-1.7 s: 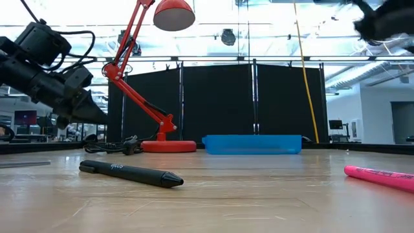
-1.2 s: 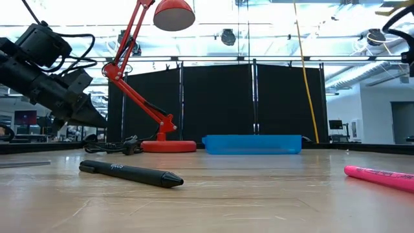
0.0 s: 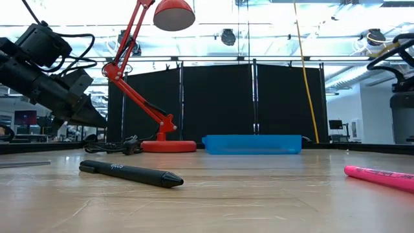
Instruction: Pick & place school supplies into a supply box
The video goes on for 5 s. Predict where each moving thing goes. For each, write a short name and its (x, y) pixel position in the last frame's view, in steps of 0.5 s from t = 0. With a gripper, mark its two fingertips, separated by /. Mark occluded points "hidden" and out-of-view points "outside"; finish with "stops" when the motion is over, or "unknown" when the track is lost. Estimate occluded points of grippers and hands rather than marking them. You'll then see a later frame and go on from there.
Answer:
black pen: hidden (411, 156) (411, 156) (410, 156) (409, 156) (388, 148) (363, 137) (304, 114) (270, 103) (261, 101) (250, 112)
robot's right gripper: outside outside outside outside outside (410, 159)/(411, 159) (365, 143)/(365, 143) (308, 123)/(308, 123) (267, 105)/(268, 105) (263, 107)/(264, 106) (250, 112)/(250, 112)

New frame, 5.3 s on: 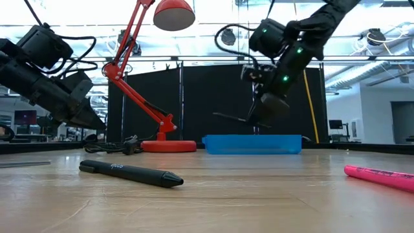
black pen: (243, 120) (242, 124) (242, 127) (242, 129) hidden hidden hidden hidden hidden hidden hidden
robot's left gripper: (105, 127)/(106, 126) (106, 125)/(107, 124) (107, 123)/(108, 123) (107, 123)/(108, 123) (112, 116)/(113, 116) (114, 115)/(115, 114) (118, 78)/(117, 76) (115, 79)/(114, 78) (115, 88)/(112, 87) (112, 126)/(103, 126) (121, 157)/(96, 162)
robot's right gripper: (247, 124)/(247, 123) (246, 131)/(246, 130) (246, 132)/(245, 132) (246, 133)/(246, 131) (246, 133)/(246, 131) (221, 104)/(222, 103) (198, 46)/(199, 47) (197, 28)/(199, 31) (226, 3)/(226, 7) (237, 5)/(237, 9) (237, 6)/(237, 10)

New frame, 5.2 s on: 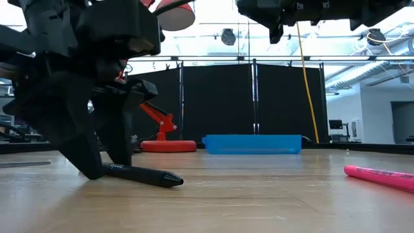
black pen with white logo: (131, 173) (132, 174) (138, 173) (163, 137) (210, 144) (205, 147) (201, 151) stops
pink highlighter: (383, 178) (383, 178) (383, 178) (383, 178) (383, 178) (383, 178) (383, 178) (385, 178) (388, 177) (391, 176) (391, 176)
robot's left gripper: (125, 167)/(100, 174) (122, 181)/(104, 188) (129, 176)/(126, 177) (154, 138)/(153, 139) (188, 103)/(188, 103) (197, 105)/(197, 105) (182, 116)/(183, 116) (167, 112)/(168, 112) (124, 65)/(122, 62) outside (69, 0)/outside
robot's right gripper: (237, 6)/(237, 10) (237, 6)/(237, 10) (237, 7)/(237, 10) (237, 7)/(237, 10) (237, 7)/(237, 10) outside (239, 0)/(238, 4) (227, 31)/(227, 34) (182, 86)/(182, 86) (172, 95)/(172, 95) (186, 128)/(186, 128)

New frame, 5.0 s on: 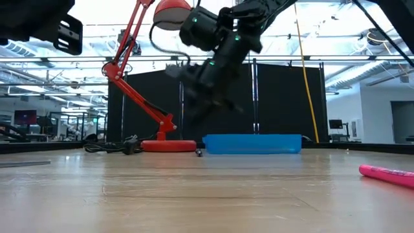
black pen with white logo: (199, 153) (199, 153) (199, 153) (195, 153) (191, 153) (159, 152) (163, 154) (164, 154) (163, 154) (154, 154) (150, 154)
robot's left gripper: (69, 0)/outside (64, 1)/outside (64, 1)/outside (63, 4)/outside (63, 7)/(55, 2) (63, 8)/(55, 4) (63, 12)/(55, 7) stops
robot's right gripper: (186, 128)/(186, 128) (181, 135)/(184, 136) (188, 138)/(198, 141) (184, 157)/(194, 158) (187, 156)/(194, 157) (183, 157)/(183, 157) (169, 150)/(169, 150) (152, 134)/(159, 138) (157, 140)/(168, 144) (152, 154)/(162, 157) (161, 167)/(162, 167)

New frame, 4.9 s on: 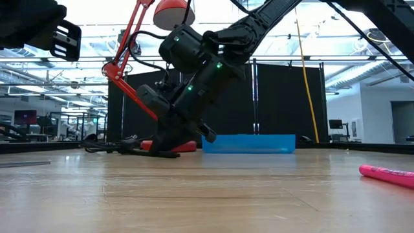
black pen with white logo: (149, 153) (156, 154) (162, 155) (172, 143) (190, 128) (208, 122) (230, 123) (239, 128) hidden hidden hidden
robot's left gripper: (62, 12)/(54, 8) (62, 15)/(54, 11) (62, 18)/(54, 14) (62, 23)/(54, 19) (61, 24)/(53, 21) (61, 25)/(53, 21) (60, 26)/(52, 23) (60, 28)/(52, 25) (61, 29)/(53, 26) (64, 30)/(57, 27) (67, 37)/(60, 34)
robot's right gripper: (158, 163)/(160, 164) (161, 163)/(162, 163) (163, 156)/(163, 156) (175, 152)/(175, 152) (193, 128)/(193, 128) (209, 122)/(209, 122) (236, 121)/(237, 121) (239, 129)/(239, 129) (242, 137)/(244, 135) (242, 110)/(246, 109) (230, 73)/(235, 80)

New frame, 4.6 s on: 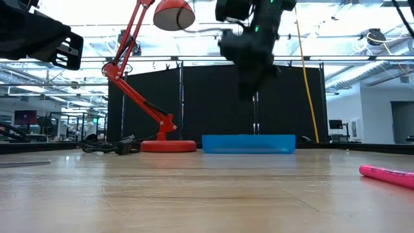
robot's left gripper: (66, 32)/(59, 29) (67, 37)/(60, 34) (67, 37)/(60, 34) (67, 38)/(60, 34) (67, 38)/(60, 34) (68, 39)/(61, 36) (68, 40)/(61, 36) (68, 40)/(61, 36) (68, 41)/(61, 38) stops
robot's right gripper: (241, 102)/(245, 103) (241, 75)/(247, 81) (307, 71)/(311, 74) (353, 90)/(380, 104) (372, 118)/(413, 133) (392, 164)/outside (372, 161)/outside (361, 152)/(407, 175) (331, 150)/(370, 169) (332, 155)/(368, 170) (319, 153)/(353, 167)

